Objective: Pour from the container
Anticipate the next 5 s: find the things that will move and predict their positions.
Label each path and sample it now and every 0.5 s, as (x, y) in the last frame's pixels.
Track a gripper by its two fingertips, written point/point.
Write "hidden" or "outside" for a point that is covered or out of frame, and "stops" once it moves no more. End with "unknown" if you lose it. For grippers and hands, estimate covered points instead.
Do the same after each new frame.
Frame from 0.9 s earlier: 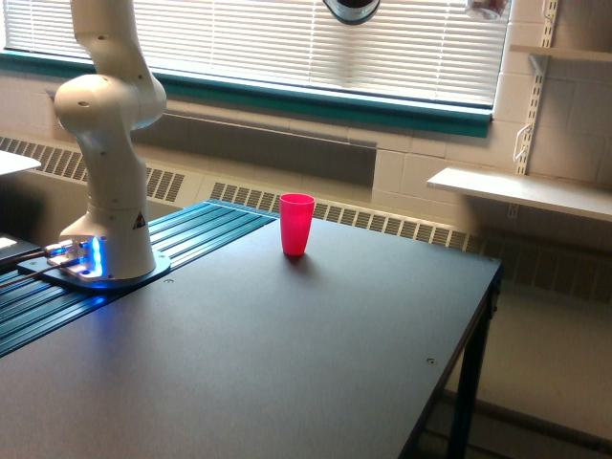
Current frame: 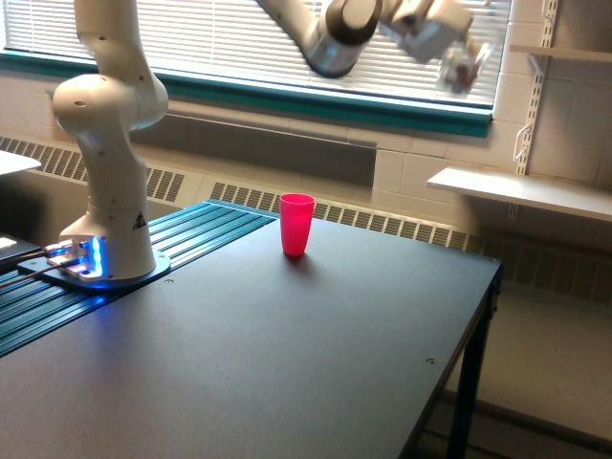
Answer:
clear glass pitcher: (463, 66) (433, 106) (401, 128) (369, 138) (339, 149) (316, 160) (300, 167) (298, 168) (315, 163) (316, 149) (320, 140)
wrapped candies: (460, 77) (426, 120) (395, 143) (365, 152) (337, 163) (312, 175) (297, 182) (295, 184) (306, 178) (308, 164) (317, 154)
gripper: (471, 52)/(468, 53) (430, 122)/(428, 123) (411, 123)/(408, 124) (381, 138)/(378, 139) (334, 148)/(331, 149) (310, 160)/(307, 161) (297, 171)/(294, 172) (298, 172)/(295, 173) (315, 166)/(313, 166) (315, 152)/(312, 153) (326, 144)/(323, 145)

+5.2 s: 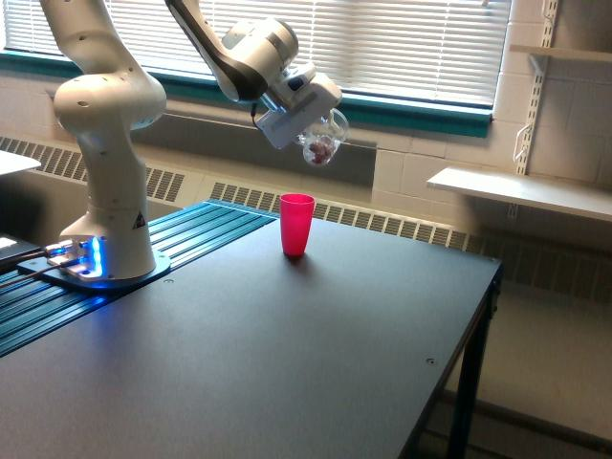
clear glass pitcher: (322, 136) (321, 134) (323, 153) (317, 168) (313, 169) (314, 162) (316, 162) (318, 161) (317, 162) (313, 166) (309, 168)
wrapped candies: (320, 150) (321, 146) (325, 165) (323, 180) (322, 179) (323, 179) (321, 202) (320, 225) (318, 239) stops
gripper: (324, 140)/(322, 142) (322, 137)/(320, 139) (329, 157)/(326, 159) (320, 172)/(317, 175) (317, 178)/(314, 180) (316, 160)/(314, 163) (318, 162)/(316, 165) (322, 166)/(319, 169) (323, 164)/(321, 166) (318, 169)/(316, 172) (312, 171)/(309, 174)

